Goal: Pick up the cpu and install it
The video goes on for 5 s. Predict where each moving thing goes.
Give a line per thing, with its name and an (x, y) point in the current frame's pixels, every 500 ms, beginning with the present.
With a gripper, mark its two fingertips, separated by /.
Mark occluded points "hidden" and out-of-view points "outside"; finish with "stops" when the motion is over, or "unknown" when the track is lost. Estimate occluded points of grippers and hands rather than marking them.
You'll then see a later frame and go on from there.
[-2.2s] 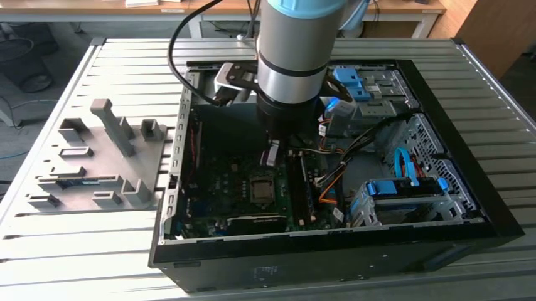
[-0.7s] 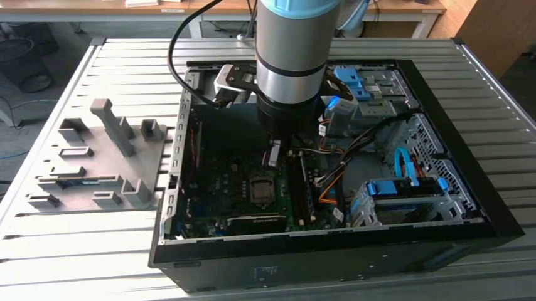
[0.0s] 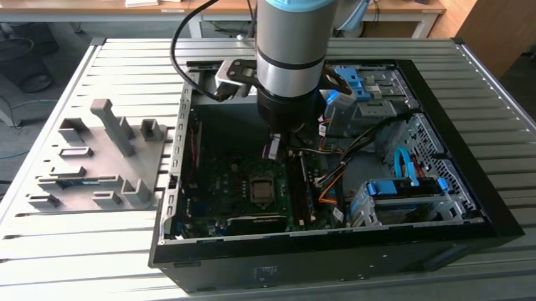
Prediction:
gripper: (279, 159)/(279, 159) (279, 152)/(279, 152) (279, 146)/(279, 146) (278, 143)/(278, 143) (277, 144)/(277, 144) (277, 146)/(277, 146) (278, 151)/(278, 151) (279, 156)/(278, 156) (279, 160)/(279, 160) (279, 166)/(279, 166) (280, 167)/(280, 167)

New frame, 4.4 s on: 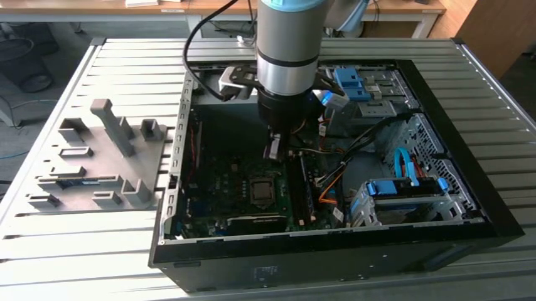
gripper: (279, 165)/(279, 165) (280, 167)/(280, 167) (280, 169)/(280, 169) (279, 175)/(279, 175) (279, 182)/(279, 182) (279, 188)/(278, 188) (279, 192)/(279, 192) (279, 195)/(279, 195) (279, 198)/(279, 198) stops

